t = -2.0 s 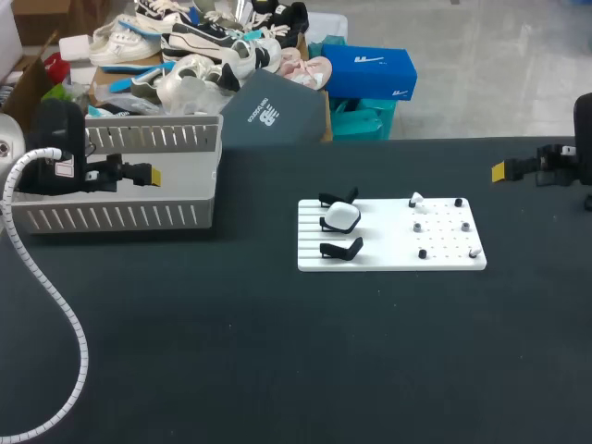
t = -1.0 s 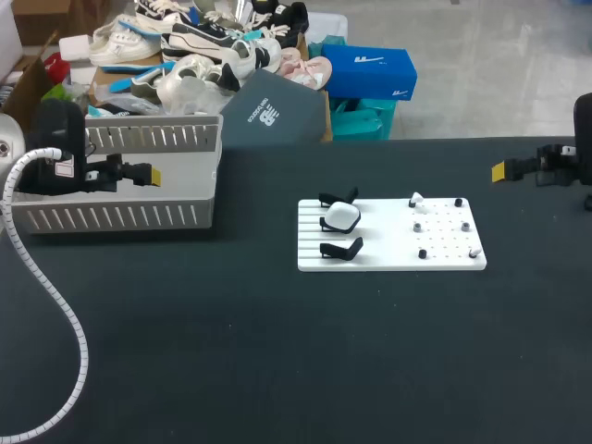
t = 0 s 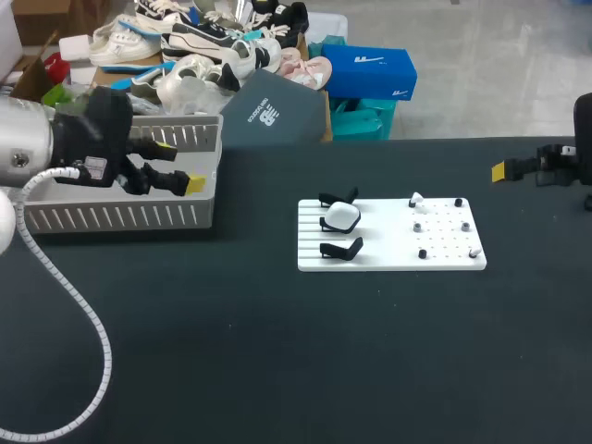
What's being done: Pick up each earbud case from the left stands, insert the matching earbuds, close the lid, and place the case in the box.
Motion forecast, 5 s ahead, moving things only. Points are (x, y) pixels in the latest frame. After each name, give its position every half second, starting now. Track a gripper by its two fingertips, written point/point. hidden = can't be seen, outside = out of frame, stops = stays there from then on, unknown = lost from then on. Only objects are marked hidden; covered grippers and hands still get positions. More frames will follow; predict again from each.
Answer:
robot's left gripper: (178, 156)/(203, 184) (208, 154)/(221, 186) (208, 154)/(221, 185) (229, 154)/(234, 193) (269, 152)/(269, 190) (291, 169)/(291, 205) (308, 181)/(310, 218) (313, 185)/(317, 222) (313, 185)/(317, 221) (316, 194)/(321, 229) (323, 200)/(329, 235)

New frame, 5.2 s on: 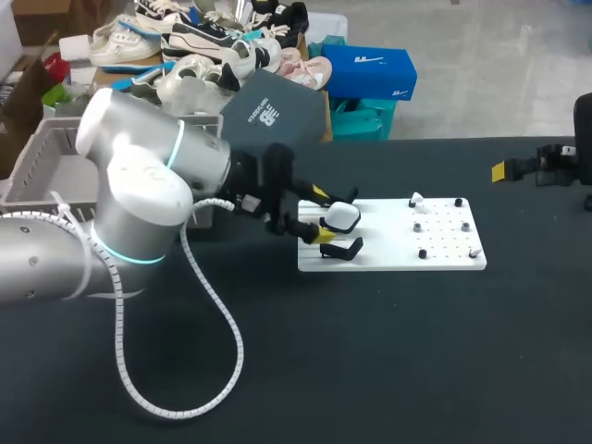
white earbud case: (341, 216) (341, 216) (341, 216) (341, 216) (342, 216) (342, 213) (339, 201) (335, 182) (346, 174) (372, 172) (394, 173)
robot's left gripper: (326, 203)/(332, 238) (333, 204)/(338, 238) (335, 205)/(339, 236) (337, 212)/(340, 231) (338, 215)/(340, 228) (339, 216)/(340, 226) (336, 203)/(337, 212) (332, 181)/(334, 191) (339, 174)/(342, 185) (372, 173)/(375, 184) (388, 175)/(391, 186)
robot's right gripper: (497, 176)/(536, 180) (497, 176)/(536, 180) (497, 176)/(536, 180) (497, 176)/(536, 180) (497, 176)/(536, 180) (497, 176)/(536, 180) (497, 176)/(536, 180) (497, 176)/(536, 180) (470, 188)/(508, 184) (430, 205)/(465, 194) (418, 206)/(452, 194)

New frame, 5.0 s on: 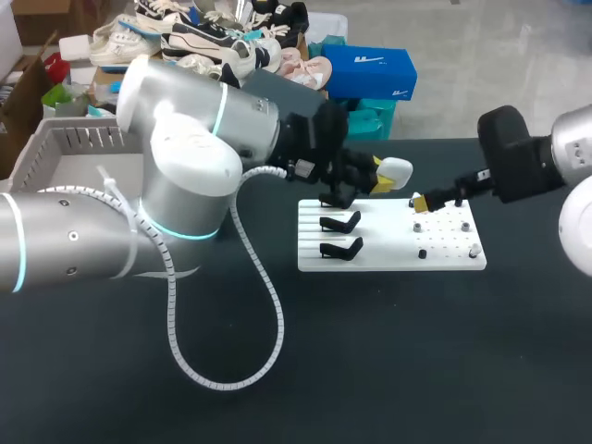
white earbud case: (394, 173) (397, 180) (400, 186) (399, 186) (394, 179) (386, 165) (379, 164) (373, 172) stops
robot's left gripper: (388, 175)/(391, 186) (391, 182)/(393, 194) (395, 188)/(397, 199) (396, 194)/(397, 206) (389, 176)/(390, 189) (383, 159)/(384, 174) (379, 172)/(380, 186) (371, 176)/(373, 189) stops
robot's right gripper: (418, 206)/(452, 194) (417, 199)/(449, 187) (410, 195)/(440, 183) (411, 188)/(441, 176) (434, 193)/(465, 178) (464, 222)/(499, 206) (471, 232)/(510, 217) (472, 232)/(511, 219) (478, 245)/(516, 228) (471, 250)/(510, 230) (475, 258)/(514, 234)

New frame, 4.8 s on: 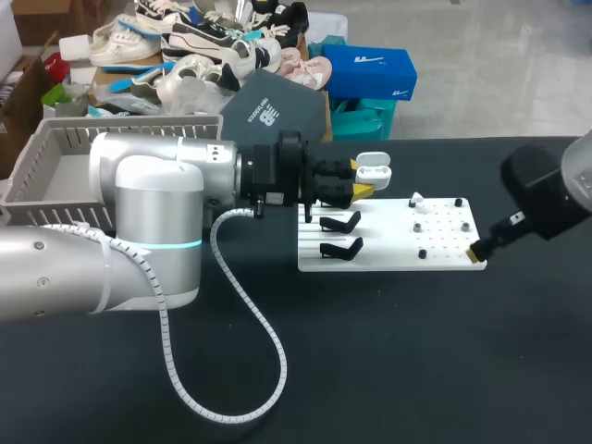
robot's right gripper: (474, 257)/(513, 234) (473, 263)/(512, 237) (470, 262)/(512, 236) (465, 266)/(505, 235) (462, 271)/(503, 237) (471, 267)/(504, 240) (465, 266)/(503, 236) (467, 262)/(506, 235) (467, 264)/(502, 240) (465, 262)/(494, 242) (467, 260)/(489, 245)

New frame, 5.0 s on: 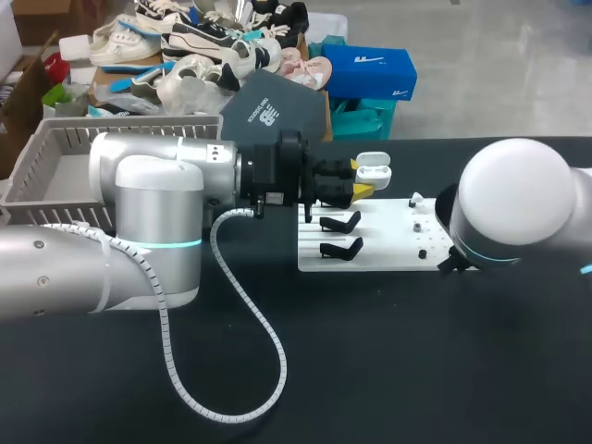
white earbud: hidden hidden hidden hidden hidden hidden hidden (475, 241) (450, 222) (407, 192) (364, 161)
robot's right gripper: (467, 260)/(489, 245) (471, 260)/(488, 249) (471, 256)/(484, 248) (473, 253)/(481, 248) (478, 246)/(486, 241) (482, 248)/(490, 243) (491, 251)/(500, 247) (482, 251)/(493, 252) (443, 217)/(453, 220) (408, 203)/(417, 207) (395, 178)/(405, 182)

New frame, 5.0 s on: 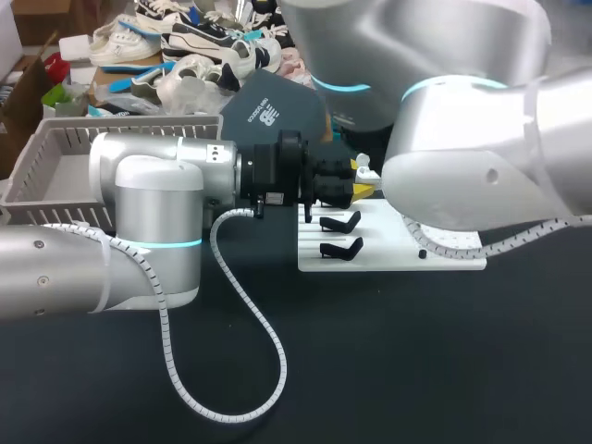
robot's right gripper: (395, 178)/(405, 182) (396, 165)/(405, 169) (384, 162)/(393, 166) (380, 165)/(388, 169) (383, 165)/(392, 168) (382, 166)/(391, 170) (380, 170)/(388, 174) (374, 168)/(393, 177) (362, 172)/(406, 191) (384, 189)/(424, 202) (403, 225)/(445, 231)

